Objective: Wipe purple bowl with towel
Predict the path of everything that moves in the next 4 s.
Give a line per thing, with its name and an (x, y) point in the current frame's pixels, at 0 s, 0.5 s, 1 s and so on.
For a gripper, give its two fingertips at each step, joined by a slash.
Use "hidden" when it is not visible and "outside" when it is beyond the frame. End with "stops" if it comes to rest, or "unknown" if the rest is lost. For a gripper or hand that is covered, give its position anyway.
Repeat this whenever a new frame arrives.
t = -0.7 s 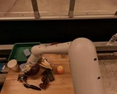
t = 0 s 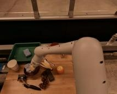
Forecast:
light blue towel: (28, 68) (29, 68) (30, 68) (32, 66) (31, 67) (28, 69) (33, 70) (31, 66) (29, 66)
purple bowl: (32, 70) (32, 70) (32, 70) (32, 70) (32, 70) (32, 70) (33, 70) (35, 71) (35, 71)
robot's right gripper: (31, 71)/(31, 70) (31, 66)/(31, 65) (31, 69)/(31, 68) (36, 69)/(36, 69) (32, 66)/(32, 66) (30, 71)/(31, 71) (36, 72)/(37, 71) (34, 67)/(34, 66) (32, 69)/(33, 68)

